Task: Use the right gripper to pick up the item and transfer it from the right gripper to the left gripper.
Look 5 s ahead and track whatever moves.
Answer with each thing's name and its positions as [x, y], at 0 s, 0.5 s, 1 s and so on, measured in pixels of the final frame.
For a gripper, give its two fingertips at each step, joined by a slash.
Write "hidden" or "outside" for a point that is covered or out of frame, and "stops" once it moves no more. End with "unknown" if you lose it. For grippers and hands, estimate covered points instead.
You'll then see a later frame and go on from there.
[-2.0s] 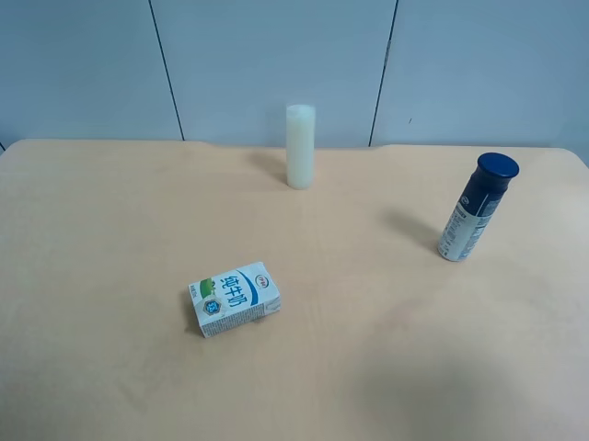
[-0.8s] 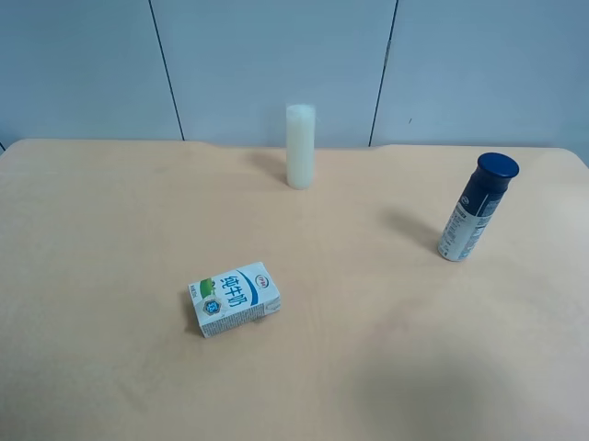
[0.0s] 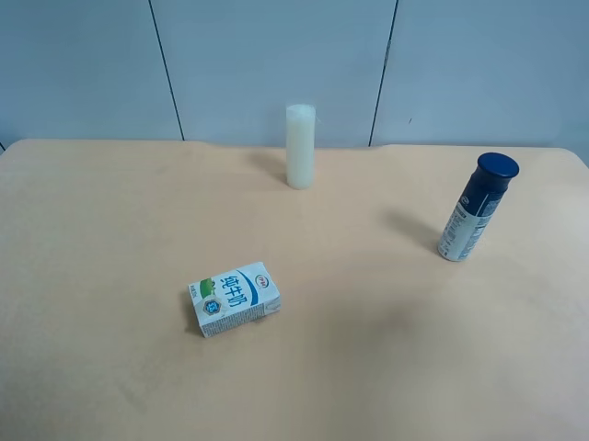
blue and white drink bottle: [477, 208] [477, 208] [477, 208] [477, 208] [477, 208] [477, 208] [477, 208] [476, 196] [456, 160] [375, 159] [288, 160]
right gripper: outside [582, 78]/[587, 71] [543, 124]/[580, 114] [504, 169]/[572, 157] [473, 194]/[554, 182] [451, 196]/[525, 187] [462, 195]/[506, 190] [464, 182]/[507, 179] [449, 138]/[496, 136] [368, 132]/[420, 131] [282, 129]/[338, 131]

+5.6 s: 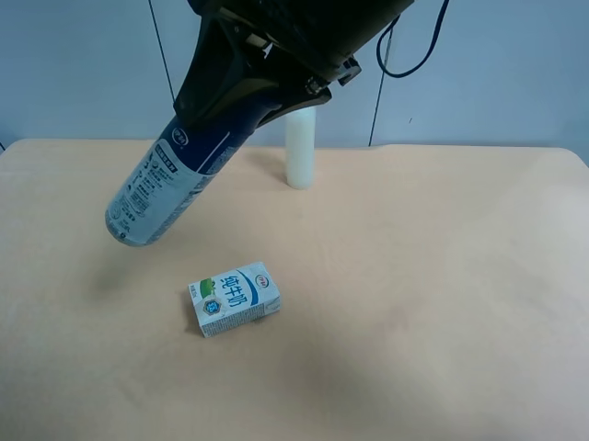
blue and white drink bottle: [190, 162] [178, 166] [172, 166] [171, 154] [171, 150] stops
left gripper: outside [99, 260]/[69, 157] [144, 256]/[112, 164] [168, 243]/[136, 157] [173, 234]/[144, 161] [172, 220]/[150, 169] stops
right gripper: [185, 126]/[247, 130] [171, 129]/[235, 133] [164, 129]/[229, 133] [161, 118]/[226, 124] [159, 114]/[225, 121] [158, 114]/[229, 121] [161, 124]/[266, 135] [207, 93]/[318, 107] [420, 34]/[495, 34] [577, 212]/[587, 222] [581, 371]/[587, 379]

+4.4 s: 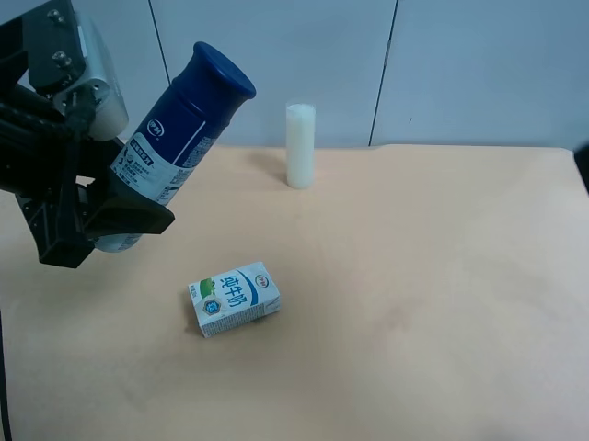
blue and white drink bottle: [173, 148] [173, 148] [173, 148] [173, 151] [173, 151] [171, 149] [118, 150] [63, 151] [36, 171] [50, 217] [68, 235]
left gripper: [171, 220]/[150, 170] [171, 220]/[150, 170] [171, 220]/[150, 170] [171, 223]/[150, 173] [171, 223]/[150, 173] [171, 223]/[147, 174] [122, 210]/[92, 175] [71, 197]/[35, 175] [53, 207]/[11, 192] [70, 248]/[26, 237] [87, 261]/[41, 251]
right gripper: [576, 154]/[587, 165] [581, 360]/[587, 369] [581, 379]/[587, 388] [582, 377]/[587, 385] outside outside outside outside outside outside outside

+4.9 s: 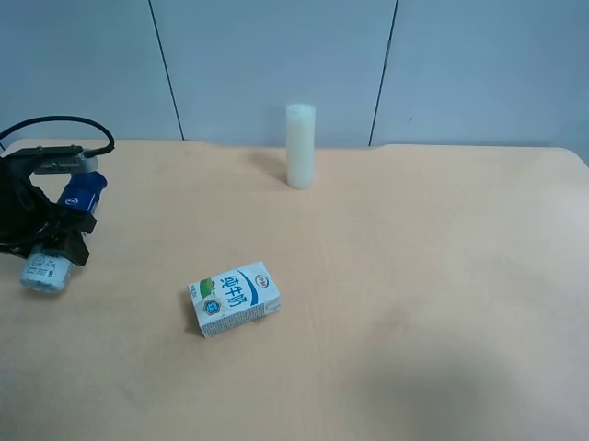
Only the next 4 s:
blue and white drink bottle: [65, 232] [80, 246] [88, 255] stops
left gripper: [85, 262]/[41, 251] [97, 257]/[37, 253] [98, 240]/[26, 241] [47, 193]/[4, 197] outside outside outside outside outside

